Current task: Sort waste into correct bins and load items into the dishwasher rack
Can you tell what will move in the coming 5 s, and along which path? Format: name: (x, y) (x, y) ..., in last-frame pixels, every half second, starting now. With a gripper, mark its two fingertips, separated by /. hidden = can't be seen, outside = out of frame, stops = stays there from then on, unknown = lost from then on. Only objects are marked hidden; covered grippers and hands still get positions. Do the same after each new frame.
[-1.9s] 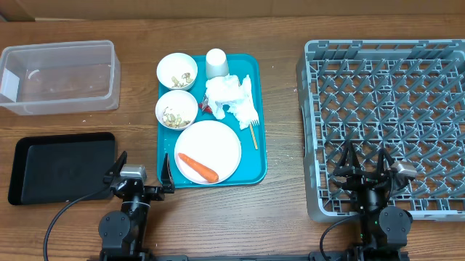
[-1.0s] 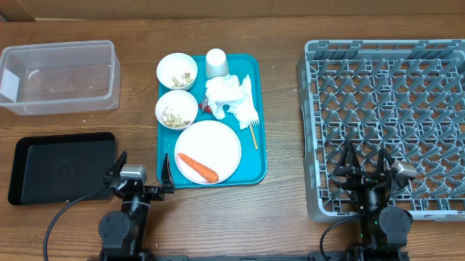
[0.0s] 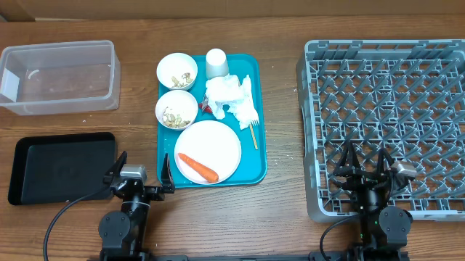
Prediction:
robot's left gripper: (126, 153)/(166, 155) (126, 153)/(166, 155) (152, 155)/(180, 158) (163, 156)/(190, 165) (155, 136)/(189, 133) (164, 116)/(199, 112) (177, 103)/(213, 106) (183, 110)/(209, 113) (184, 115)/(207, 117) (187, 110)/(205, 112) (185, 110)/(197, 111)

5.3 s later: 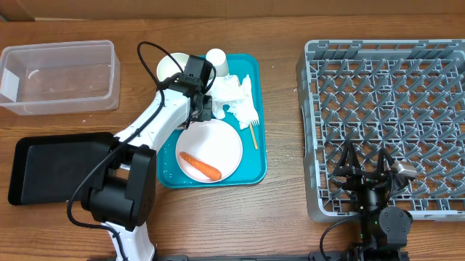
pale pink bowl: (177, 110) (174, 110) (150, 120) (121, 133) (92, 145) (89, 151) (89, 146) (79, 141) (66, 137) (70, 139) (82, 135)
robot's left gripper: (191, 111)/(196, 112) (193, 111)/(193, 111) (193, 97)/(193, 97) (127, 100)/(127, 100) (97, 124)/(97, 124) (86, 141)/(86, 140) (81, 136)/(81, 135) (61, 139)/(61, 139) (50, 134)/(50, 134) (47, 133)/(46, 133) (64, 131)/(64, 131)

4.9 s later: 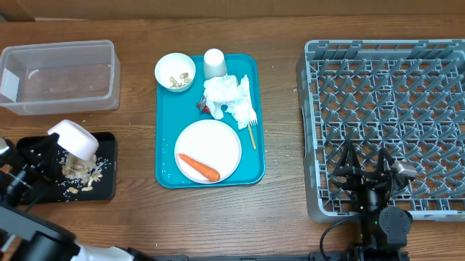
pale pink bowl: (73, 140) (120, 122) (154, 118) hidden hidden hidden (175, 111) stops
robot's left gripper: (59, 135)/(59, 134) (144, 114)/(144, 114) (173, 108)/(174, 108) (179, 103)/(179, 103) (186, 108)/(190, 108) (179, 100)/(193, 98) (178, 72)/(205, 71) (181, 74)/(209, 80) (180, 74)/(204, 81) (185, 63)/(208, 68) (170, 71)/(191, 74)

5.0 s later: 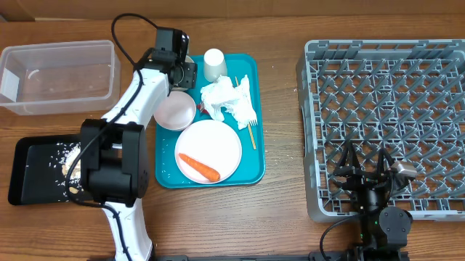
white bowl: (175, 72) hidden hidden hidden hidden hidden hidden (109, 94) (69, 129) (77, 135) (84, 141)
robot's left gripper: (170, 71)/(191, 74) (180, 72)/(201, 76) (180, 72)/(200, 76) (182, 76)/(197, 79) (188, 77)/(191, 78) (187, 75)/(187, 75) (183, 47)/(183, 47) (117, 87)/(117, 86) (72, 115)/(72, 115) (80, 129)/(80, 129) (73, 131)/(73, 131)

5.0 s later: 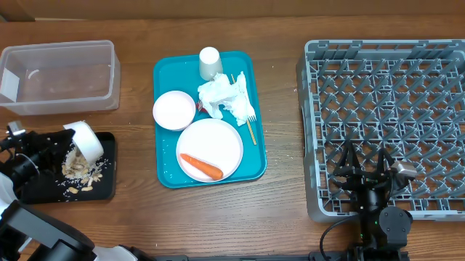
white bowl: (84, 141) (76, 144) (68, 146) (59, 148) (61, 144) (65, 139) (67, 136) (72, 134) (93, 113) (150, 65) (162, 65)
robot's left gripper: (73, 131)/(73, 131) (67, 127)/(67, 127) (59, 134)/(59, 133) (45, 139)/(45, 139) (42, 131)/(42, 131) (52, 135)/(52, 135) (48, 131)/(48, 131) (52, 132)/(52, 132) (85, 107)/(85, 107) (162, 60)/(162, 60) (179, 61)/(180, 61)

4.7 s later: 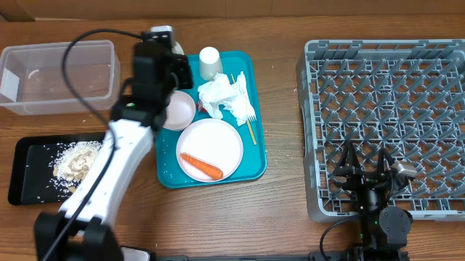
white bowl: (164, 62) (161, 68) (169, 70) hidden (174, 70) stops
robot's left gripper: (179, 57)/(179, 57) (180, 65)/(180, 65) (178, 71)/(184, 71) (177, 73)/(194, 73) (171, 127)/(209, 131) (188, 169)/(220, 149) (195, 176)/(219, 148) (198, 174)/(219, 147) (199, 174)/(220, 148) (199, 175)/(219, 150) (200, 171)/(218, 150)

